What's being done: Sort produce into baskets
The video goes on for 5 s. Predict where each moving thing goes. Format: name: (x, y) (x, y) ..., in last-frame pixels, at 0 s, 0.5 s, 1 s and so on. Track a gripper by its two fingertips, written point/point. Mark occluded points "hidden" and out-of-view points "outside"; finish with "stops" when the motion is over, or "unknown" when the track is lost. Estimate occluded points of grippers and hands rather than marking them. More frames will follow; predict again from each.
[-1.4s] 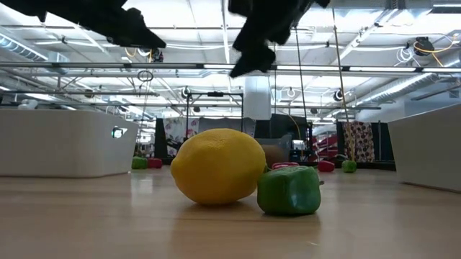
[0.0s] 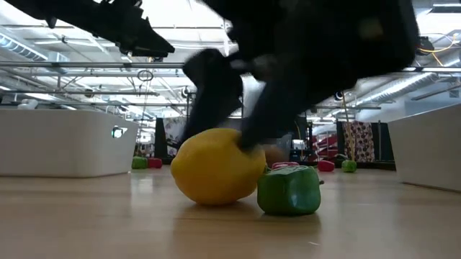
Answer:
yellow lemon: (218, 166) (212, 143) (205, 120) (200, 79) (239, 108) (248, 129) hidden hidden hidden hidden hidden
green bell pepper: (289, 191) (295, 191) (300, 191) stops
robot's left gripper: (169, 55)/(174, 51) (169, 55)/(175, 51) (170, 54)/(176, 50) (170, 54)/(176, 50) (170, 54)/(176, 51) (170, 53)/(176, 50) (170, 53)/(176, 50) (170, 53)/(176, 50) (175, 51)/(170, 41) (217, 52)/(209, 42) (257, 125)/(251, 129)
robot's right gripper: (241, 145)/(187, 142) (231, 166)/(189, 155) (220, 172)/(192, 163) (199, 80)/(192, 76) (236, 112)/(242, 111) (240, 116)/(250, 118) (241, 114)/(252, 117) (279, 77)/(288, 87) (306, 18)/(307, 35) (322, 29)/(321, 40) (321, 71)/(318, 76)

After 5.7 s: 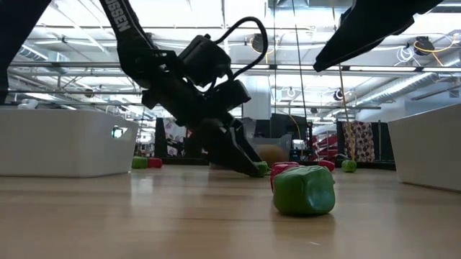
green bell pepper: (256, 169) (256, 169) (256, 169) (249, 158) (210, 100) (100, 77) hidden hidden hidden hidden hidden
robot's left gripper: (262, 165)/(256, 175) (262, 165)/(258, 173) (261, 167)/(258, 172) (258, 171)/(256, 174) (209, 105)/(206, 103) (100, 82)/(97, 77) (78, 85)/(73, 80) (73, 82)/(58, 70) (16, 29)/outside outside outside
robot's right gripper: (318, 64)/(314, 70) (317, 63)/(314, 69) (317, 63)/(314, 69) (317, 63)/(314, 69) (316, 62)/(313, 68) (314, 60)/(310, 66) (304, 67)/(302, 70) stops

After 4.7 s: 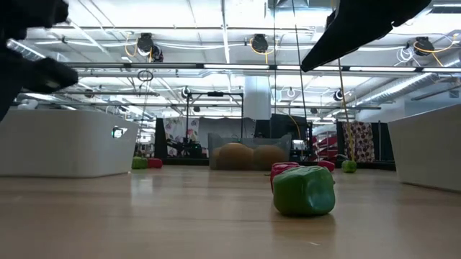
robot's left gripper: outside outside outside outside (97, 68)/(90, 66) (86, 100)/(79, 102) (93, 99)/(76, 102) (135, 106)/(128, 111) (136, 140)/(143, 139) (137, 155)/(150, 154) (142, 154)/(149, 154)
robot's right gripper: (304, 67)/(302, 70) (304, 67)/(302, 70) (304, 67)/(302, 70) (304, 67)/(302, 70) (304, 67)/(302, 70) (303, 67)/(302, 70) (303, 66)/(303, 71) (302, 67)/(302, 71) (314, 80)/(309, 78) (334, 92)/(322, 83) (315, 87)/(305, 78)

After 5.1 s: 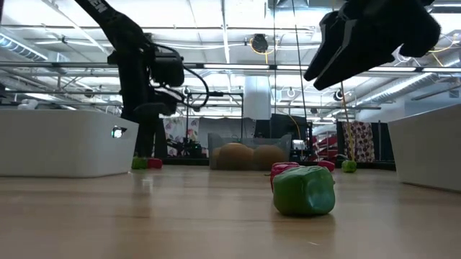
green bell pepper: (139, 163) hidden hidden hidden (120, 115) hidden hidden hidden hidden hidden hidden
white plastic basket: (63, 143) (69, 128) (81, 130) (78, 142) (78, 144) (78, 144) (78, 144) (78, 144) (65, 143) (54, 143) (53, 143)
robot's left gripper: (141, 157)/(148, 157) (136, 168)/(139, 170) (133, 168)/(135, 169) (134, 160)/(135, 161) (124, 128)/(125, 128) (87, 126)/(87, 126) (102, 120)/(101, 122) (111, 134)/(113, 139) (86, 138)/(90, 143) (59, 133)/(61, 138) (63, 122)/(62, 128)
robot's right gripper: (316, 87)/(306, 79) (320, 88)/(309, 83) (320, 88)/(309, 83) (321, 88)/(309, 83) (321, 89)/(310, 84) (321, 88)/(310, 84) (320, 88)/(310, 83) (320, 88)/(309, 83) (320, 88)/(309, 83) (321, 99)/(310, 92) (317, 92)/(304, 87)

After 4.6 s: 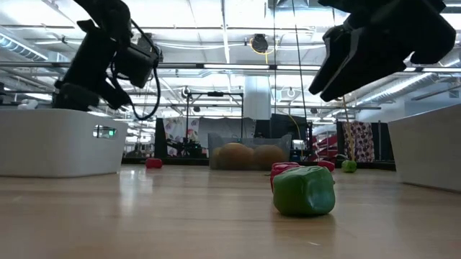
green bell pepper: (304, 191) (304, 191) (304, 191) (304, 191) (304, 191) (309, 191) (327, 193) (313, 180) (244, 117) (176, 55) (105, 42)
robot's left gripper: (52, 131)/(53, 135) (77, 115)/(77, 120) (183, 50)/(181, 28) (241, 74)/(244, 33) (290, 101)/(339, 56) (281, 152)/(335, 135) (286, 203)/(345, 206) (294, 185)/(340, 203) (303, 193)/(331, 206) (225, 94)/(230, 91) (95, 28)/(96, 26)
robot's right gripper: (321, 99)/(310, 93) (314, 87)/(300, 84) (313, 82)/(299, 82) (312, 81)/(300, 83) (363, 72)/(338, 82) (392, 61)/(355, 75) (392, 62)/(356, 77) stops

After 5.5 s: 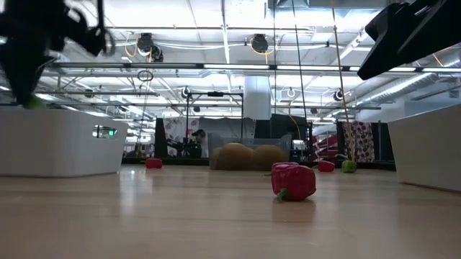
green bell pepper: (349, 166) (349, 166) (349, 166) (349, 166) (349, 166) (349, 166) (347, 164) (344, 161) (312, 117) (288, 82) (285, 50)
robot's left gripper: (23, 99)/(19, 101) (39, 108)/(31, 114) (124, 89)/(124, 96) (192, 86)/(194, 91) (175, 88)/(178, 89) (189, 36)/(189, 28) (190, 34)/(189, 26) (190, 34)/(189, 26) (192, 39)/(186, 33) (221, 10)/(210, 15) (266, 7)/(255, 15)
robot's right gripper: (399, 61)/(360, 77) (398, 60)/(359, 76) (350, 59)/(333, 64) (326, 91)/(338, 90) (334, 129)/(349, 129) (338, 150)/(357, 151) (337, 164)/(356, 164) (343, 171)/(351, 170) (309, 132)/(313, 136) (274, 66)/(274, 76) (275, 47)/(273, 62)

